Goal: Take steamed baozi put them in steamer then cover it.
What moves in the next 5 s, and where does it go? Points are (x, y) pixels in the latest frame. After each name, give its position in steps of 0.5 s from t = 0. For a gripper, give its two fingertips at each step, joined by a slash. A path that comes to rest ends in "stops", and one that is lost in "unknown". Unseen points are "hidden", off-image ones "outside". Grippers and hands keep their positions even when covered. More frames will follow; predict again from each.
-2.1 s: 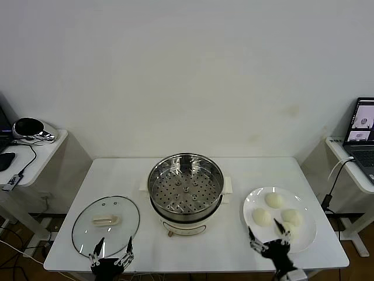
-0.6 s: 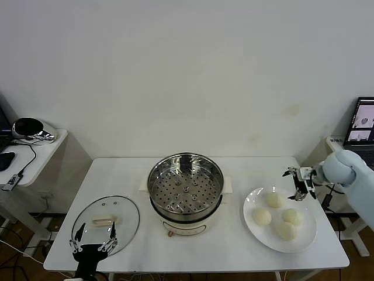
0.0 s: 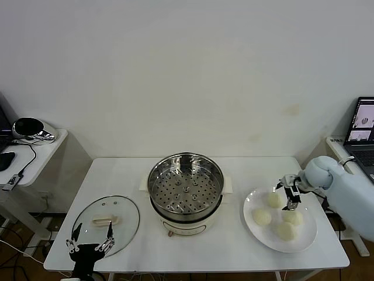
white baozi: (275, 200) (275, 200) (275, 200) (278, 190) (254, 160) (203, 154) (185, 162) (184, 168) stops
robot's left gripper: (82, 224)/(111, 223) (80, 223)/(110, 222) (80, 224)/(110, 222) (81, 223)/(110, 222) (85, 224)/(114, 223) (83, 222)/(112, 220) (81, 221)/(110, 219) (80, 220)/(110, 218) (81, 219)/(111, 217) (81, 217)/(111, 215) (85, 216)/(114, 215)
robot's right gripper: (278, 192)/(283, 211) (274, 190)/(279, 209) (275, 195)/(279, 209) (278, 185)/(281, 198) (251, 148)/(256, 162) (192, 147)/(202, 159) (177, 161)/(190, 168) (180, 166)/(193, 171) (176, 165)/(196, 172) (200, 144)/(217, 160) (257, 165)/(269, 187)

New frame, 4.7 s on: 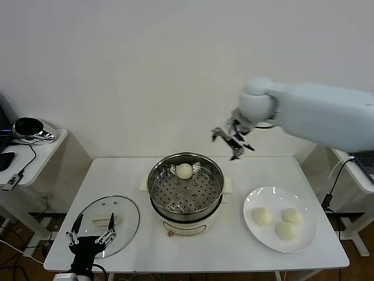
white baozi: (262, 217) (262, 217) (262, 217) (262, 217) (263, 208) (264, 198) (265, 187) (228, 186) (191, 185) (169, 185) (168, 187)
robot's right gripper: (225, 145)/(240, 165) (266, 180)/(276, 203) (269, 198)/(278, 221) (267, 205)/(275, 227) (262, 209)/(268, 228) (264, 208)/(269, 222) (263, 178)/(267, 193) (216, 153)/(219, 170) (178, 170)/(179, 186) (169, 178)/(171, 194) (169, 174)/(170, 195)

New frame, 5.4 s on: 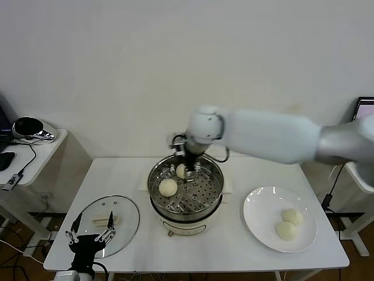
white baozi: (286, 231) (286, 231) (286, 231) (286, 231) (286, 231) (286, 231) (281, 214) (268, 190) (228, 166) (193, 184) (188, 196)
robot's left gripper: (82, 214)/(111, 213) (83, 216)/(113, 215) (83, 220)/(113, 219) (81, 222)/(112, 220) (79, 222)/(109, 220) (78, 222)/(108, 220) (78, 222)/(108, 220) (77, 221)/(108, 218) (73, 220)/(104, 217) (70, 218)/(101, 215) (69, 218)/(100, 215)
robot's right gripper: (184, 161)/(189, 183) (241, 172)/(252, 194) (281, 200)/(293, 224) (294, 220)/(305, 244) (287, 221)/(297, 243) (286, 223)/(294, 241) (286, 220)/(291, 234) (273, 181)/(278, 195) (227, 157)/(234, 171) (190, 179)/(202, 189) (185, 192)/(198, 198)

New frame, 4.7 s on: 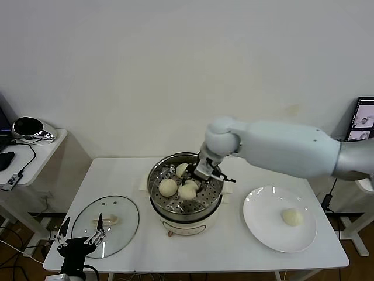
white baozi: (188, 191) (188, 199) stops
white baozi: (292, 217) (292, 217) (292, 217) (292, 217) (292, 217) (292, 217) (292, 216) (292, 216) (289, 202) (261, 173) (223, 163)
robot's left gripper: (69, 218)/(101, 215) (70, 219)/(101, 215) (69, 218)/(100, 214) (73, 214)/(104, 211) (79, 213)/(109, 211) (78, 215)/(108, 213) (75, 216)/(106, 214) (75, 217)/(105, 215) (75, 217)/(105, 214) (77, 216)/(107, 213) (76, 213)/(106, 211)
robot's right gripper: (185, 186)/(198, 194) (184, 195)/(199, 200) (180, 186)/(203, 193) (223, 158)/(239, 177) (279, 175)/(287, 198) (297, 197)/(302, 220) (298, 206)/(302, 227) (294, 208)/(297, 226) (294, 206)/(296, 219) (270, 165)/(272, 180) (220, 151)/(222, 166)

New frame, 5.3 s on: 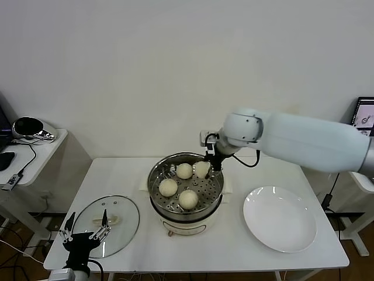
white baozi: (203, 170) (203, 174) (203, 178) (203, 181) stops
robot's left gripper: (75, 213)/(105, 211) (75, 213)/(105, 210) (74, 213)/(104, 210) (72, 212)/(103, 209) (78, 212)/(108, 209) (65, 224)/(90, 233) (78, 230)/(88, 245) (90, 218)/(97, 234) (99, 205)/(104, 221) (100, 198)/(105, 211) (100, 204)/(102, 208)
robot's right gripper: (208, 163)/(209, 177) (206, 172)/(207, 186) (208, 170)/(209, 190) (211, 154)/(209, 176) (218, 133)/(202, 154) (282, 151)/(257, 159) (334, 176)/(305, 176) (357, 191)/(325, 188) (364, 196)/(331, 192) stops

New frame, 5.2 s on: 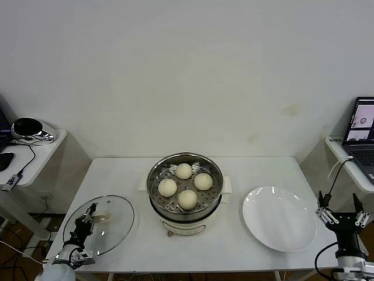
glass lid with cream handle: (99, 225) (79, 200) (109, 177) (156, 174) (168, 177) (179, 180) (185, 182) stops
robot's left gripper: (98, 204)/(99, 206) (78, 185)/(79, 187) (91, 154)/(92, 155) (144, 148)/(145, 150) (169, 151)/(169, 153) (180, 156)/(181, 158) (182, 158)/(182, 160) (183, 160)/(184, 161) (183, 158)/(184, 165) (172, 161)/(180, 179) (127, 191)/(152, 204)
robot's right gripper: (359, 197)/(327, 194) (351, 195)/(319, 192) (333, 196)/(303, 195) (323, 196)/(293, 195) (319, 197)/(289, 196) (315, 197)/(286, 197) (315, 197)/(285, 197) (314, 197)/(285, 197) (313, 198)/(284, 198) (311, 198)/(282, 199) (300, 203)/(272, 206)

